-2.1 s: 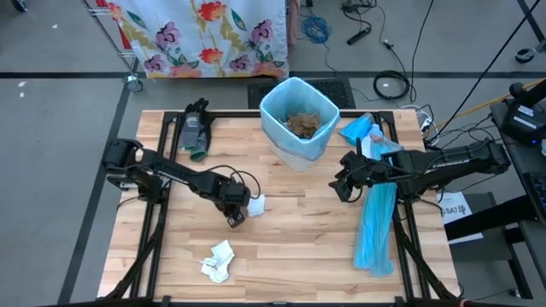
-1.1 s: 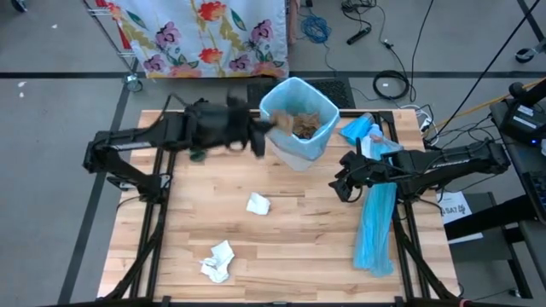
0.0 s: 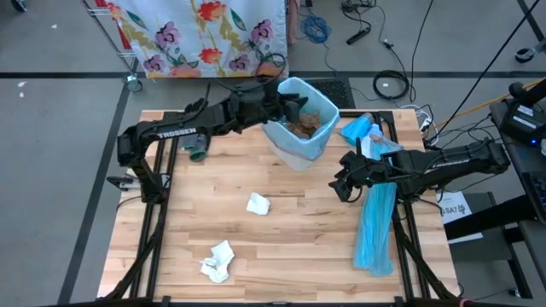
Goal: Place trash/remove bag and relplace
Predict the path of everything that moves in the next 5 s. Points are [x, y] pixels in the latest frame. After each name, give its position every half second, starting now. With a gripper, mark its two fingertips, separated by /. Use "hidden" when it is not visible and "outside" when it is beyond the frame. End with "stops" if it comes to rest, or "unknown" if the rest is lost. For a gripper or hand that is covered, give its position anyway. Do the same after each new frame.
white paper sheet: [222, 253] [222, 253] [222, 253] [222, 253] [222, 255] [221, 259] [222, 256] [247, 203] [278, 119] [298, 81] [294, 125]
robot's left gripper: [300, 96]/[308, 99] [275, 117]/[282, 121] [238, 178]/[247, 184] [226, 235]/[235, 239] [215, 243]/[225, 249] [217, 244]/[224, 249] [221, 246]/[221, 246] [239, 197]/[239, 197] [271, 113]/[271, 113] [288, 78]/[290, 78] [297, 80]/[302, 82]

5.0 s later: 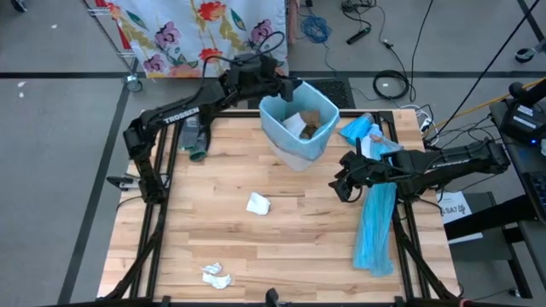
robot's left gripper: [297, 80]/[302, 82] [272, 100]/[277, 104] [230, 190]/[237, 196] [209, 256]/[218, 258] [209, 265]/[218, 267] [209, 263]/[216, 264] [211, 263]/[213, 264] [219, 248]/[225, 254] [219, 254]/[222, 267] [213, 265]/[215, 280] [216, 267]/[217, 281]

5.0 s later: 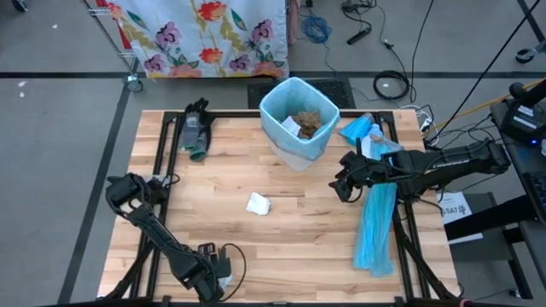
crumpled white tissue: [218, 278] [219, 274] hidden [294, 145] [293, 96] [297, 110] stops
robot's left gripper: [216, 267]/[217, 281] [227, 262]/[228, 262] [263, 223]/[263, 223] [298, 143]/[298, 143] [292, 91]/[294, 92] [290, 84]/[298, 86] [289, 116]/[296, 121] [259, 167]/[266, 173] [268, 190]/[276, 194] [266, 206]/[274, 210] [262, 201]/[266, 203]

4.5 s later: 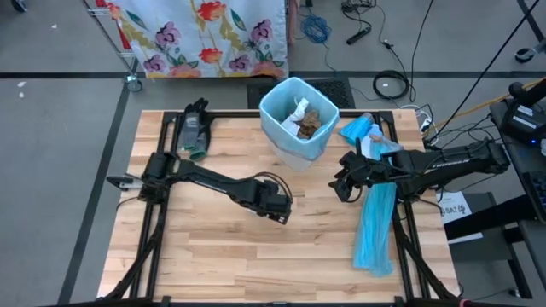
small white paper wad: hidden hidden [258, 204] [268, 163] [281, 113] [285, 120] [288, 126] stops
robot's left gripper: [266, 206]/[274, 210] [262, 201]/[266, 203] [266, 204]/[266, 204] [272, 179]/[272, 179] [280, 118]/[280, 118] [293, 90]/[295, 91] [294, 96]/[298, 101] [272, 133]/[277, 138] [263, 187]/[269, 190] [248, 200]/[254, 201] [234, 176]/[238, 178]
robot's right gripper: [329, 184]/[335, 177] [329, 184]/[335, 177] [329, 184]/[335, 177] [329, 184]/[335, 177] [329, 184]/[335, 177] [329, 184]/[335, 177] [329, 184]/[335, 177] [329, 184]/[335, 177] [325, 180]/[331, 175] [324, 170]/[331, 166] [328, 163]/[335, 161]

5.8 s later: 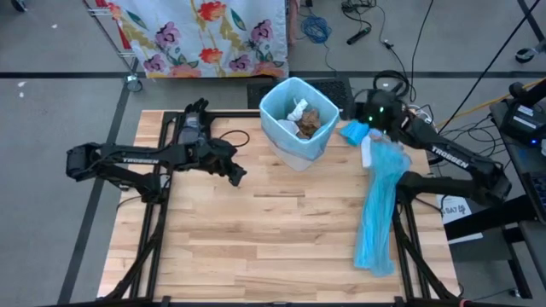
crumpled brown paper: [309, 122] [304, 128] [291, 137] stops
white paper sheet: [290, 128] [283, 131] [271, 136] stops
crumpled white tissue: [298, 110] [294, 115] [289, 125] stops
small white paper wad: [288, 127] [281, 130] [270, 131] stops
white trash bin: [299, 125] [292, 128] [278, 134] stops
blue bin liner bag: [299, 119] [292, 124] [278, 130] stops
robot's left gripper: [243, 170]/[246, 173] [243, 169]/[246, 172] [243, 169]/[246, 172] [248, 169]/[251, 171] [248, 174]/[251, 176] [248, 177]/[251, 178] [248, 177]/[251, 178] [248, 174]/[251, 176] [249, 173]/[252, 175] [250, 172]/[253, 174] [235, 158]/[240, 160]
robot's right gripper: [346, 104]/[346, 104] [320, 121]/[320, 121] [310, 147]/[310, 147] [338, 150]/[338, 150] [323, 141]/[323, 141] [312, 134]/[313, 134] [307, 132]/[308, 132] [310, 130]/[310, 130] [318, 116]/[318, 116] [307, 103]/[307, 103] [331, 117]/[331, 117]

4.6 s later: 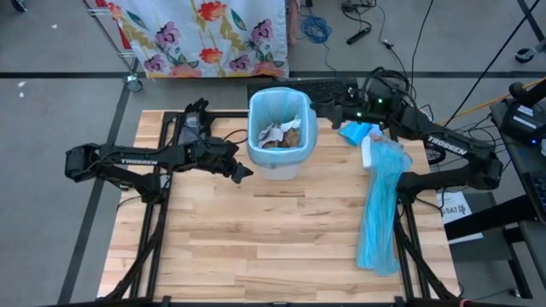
robot's left gripper: [250, 171]/[253, 173] [234, 154]/[239, 155] [239, 149]/[241, 149] [247, 145]/[248, 145] [253, 134]/[253, 134] [252, 129]/[252, 129] [253, 132]/[253, 132] [255, 137]/[255, 137] stops
robot's right gripper: [310, 105]/[310, 105] [333, 121]/[333, 121] [322, 145]/[322, 145] [309, 140]/[309, 140] [306, 128]/[306, 128] [307, 128]/[307, 128] [307, 140]/[307, 140] [317, 144]/[317, 144] [322, 137]/[323, 138] [318, 136]/[319, 136] [315, 138]/[316, 138]

